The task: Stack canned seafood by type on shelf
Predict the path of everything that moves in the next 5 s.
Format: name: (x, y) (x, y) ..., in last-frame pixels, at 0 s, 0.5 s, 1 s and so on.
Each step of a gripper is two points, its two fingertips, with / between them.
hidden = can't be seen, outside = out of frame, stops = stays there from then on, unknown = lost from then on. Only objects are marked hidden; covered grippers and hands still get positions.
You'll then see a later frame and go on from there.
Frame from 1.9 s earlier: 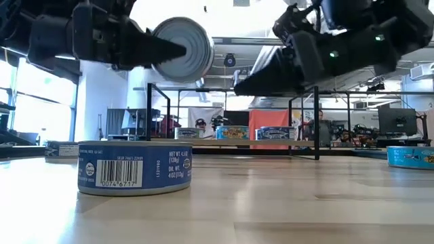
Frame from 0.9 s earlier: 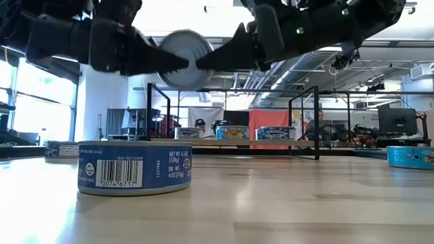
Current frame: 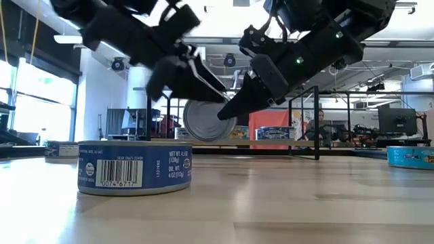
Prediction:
green seafood can: (210, 116) (207, 119) (186, 110) (183, 120) (181, 132) stops
robot's left gripper: (225, 89)/(223, 100) (225, 102)/(223, 108) (200, 98)/(199, 107) (195, 110)/(193, 117) (197, 114)/(193, 130) (194, 108)/(192, 124) (189, 69)/(194, 81) (180, 64)/(181, 64) (183, 71)/(185, 67) (188, 86)/(190, 83) (191, 87)/(193, 84)
robot's right gripper: (221, 117)/(224, 117) (224, 121)/(227, 120) (237, 130)/(243, 126) (237, 130)/(243, 126) (237, 130)/(243, 126) (237, 130)/(243, 126) (246, 132)/(252, 127) (304, 58)/(301, 60) (313, 63)/(309, 68) (356, 119)/(348, 115) (413, 131)/(413, 128)

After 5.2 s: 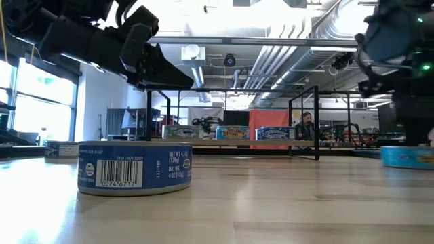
turquoise yellowfin tuna can: (410, 157) (293, 159) (286, 159) (286, 159) (281, 156) (282, 145) (284, 133) (284, 128) (249, 92) (228, 108) (226, 115)
robot's left gripper: (191, 87)/(193, 84) (193, 85)/(192, 82) (248, 99)/(240, 101) (269, 151)/(260, 157) (263, 148)/(263, 148) (274, 131)/(274, 131) (281, 113)/(281, 113) (243, 110)/(243, 110) (194, 96)/(194, 96) (164, 112)/(164, 112) (160, 115)/(160, 115)
robot's right gripper: (412, 151)/(412, 149) (283, 92)/(283, 92) (307, 113)/(306, 115) (320, 96)/(318, 96) (327, 101)/(321, 100) (317, 143)/(298, 120) (296, 156)/(287, 131) (286, 144)/(282, 134) (259, 97)/(258, 91) (225, 114)/(225, 108) (231, 120)/(230, 115)

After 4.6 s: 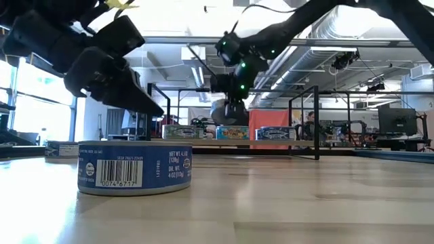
turquoise yellowfin tuna can: (225, 113) (226, 115) (227, 118) (232, 121) stops
robot's left gripper: (162, 114)/(162, 114) (160, 115)/(160, 115) (160, 115)/(160, 115) (160, 115)/(160, 115) (160, 115)/(160, 115) (162, 113)/(162, 113) (162, 113)/(162, 113) (165, 109)/(165, 109) (187, 81)/(187, 81) stops
robot's right gripper: (226, 117)/(226, 112) (231, 120)/(231, 115) (234, 124)/(234, 115) (243, 127)/(241, 118) (245, 124)/(242, 115) (243, 122)/(240, 113) (236, 96)/(234, 97) (317, 102)/(311, 106) outside outside outside

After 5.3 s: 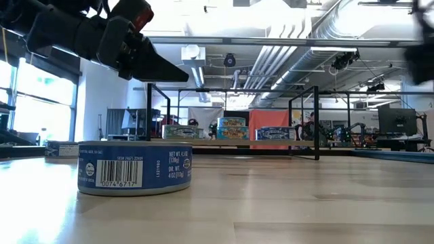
green seafood can: hidden (309, 157) (263, 157) (208, 156) (192, 155) (201, 119) (202, 117) (203, 119) (202, 130) (197, 132) (190, 130)
robot's left gripper: (188, 79)/(188, 79) (188, 78)/(188, 78) (205, 86)/(205, 86) (195, 108)/(192, 110) (191, 150)/(188, 154) (200, 100)/(200, 100) (202, 91)/(202, 91) (212, 66)/(210, 67) (217, 98)/(213, 108) (212, 114)/(209, 122) (198, 113)/(197, 118)
robot's right gripper: outside (326, 111)/(326, 112) (295, 150)/(295, 150) (239, 125)/(239, 125) (236, 134)/(236, 134) (218, 96)/(215, 86) (223, 128)/(217, 106) (214, 121)/(215, 115) (213, 133)/(215, 129) (208, 129)/(211, 126) (238, 155)/(240, 145)

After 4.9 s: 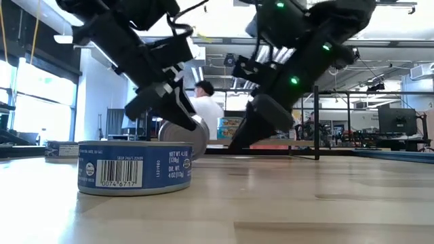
green seafood can: (184, 138) (210, 99) (217, 84) (218, 97) (220, 103) (207, 95) (197, 96) (195, 106) (193, 111) (191, 117) (190, 121)
robot's left gripper: (197, 119)/(195, 125) (213, 77)/(213, 77) (217, 60)/(217, 59) (223, 75)/(224, 79) (221, 88)/(219, 92) (204, 86)/(203, 91) (196, 81)/(197, 87) (191, 102)/(191, 108) (193, 105)/(193, 115) (194, 110)/(193, 120) (193, 111)/(193, 122)
robot's right gripper: (232, 150)/(235, 142) (238, 121)/(243, 118) (208, 86)/(212, 87) (214, 108)/(217, 108) (215, 112)/(218, 111) (231, 124)/(236, 122) (245, 125)/(252, 121) stops

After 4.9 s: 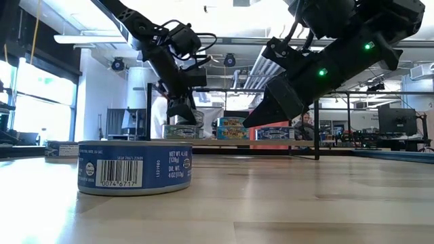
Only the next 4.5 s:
dark blue seafood can: (66, 150) (66, 150) (66, 150) (66, 150) (66, 150) (70, 150) hidden hidden (175, 154) (181, 154)
robot's left gripper: (194, 112)/(193, 122) (191, 108)/(191, 121) (202, 80)/(206, 91) (137, 64)/(141, 66) (85, 109)/(94, 109) (60, 129)/(75, 132) (93, 145)/(102, 145) (126, 127)/(117, 126) (154, 146)/(148, 151) (192, 123)/(192, 123)
robot's right gripper: (245, 125)/(252, 121) (245, 125)/(252, 121) (244, 126)/(251, 122) (243, 126)/(250, 123) (279, 108)/(285, 102) (282, 90)/(289, 88) (270, 115)/(277, 112) (266, 112)/(273, 109) (251, 97)/(254, 95) (244, 98)/(239, 91)

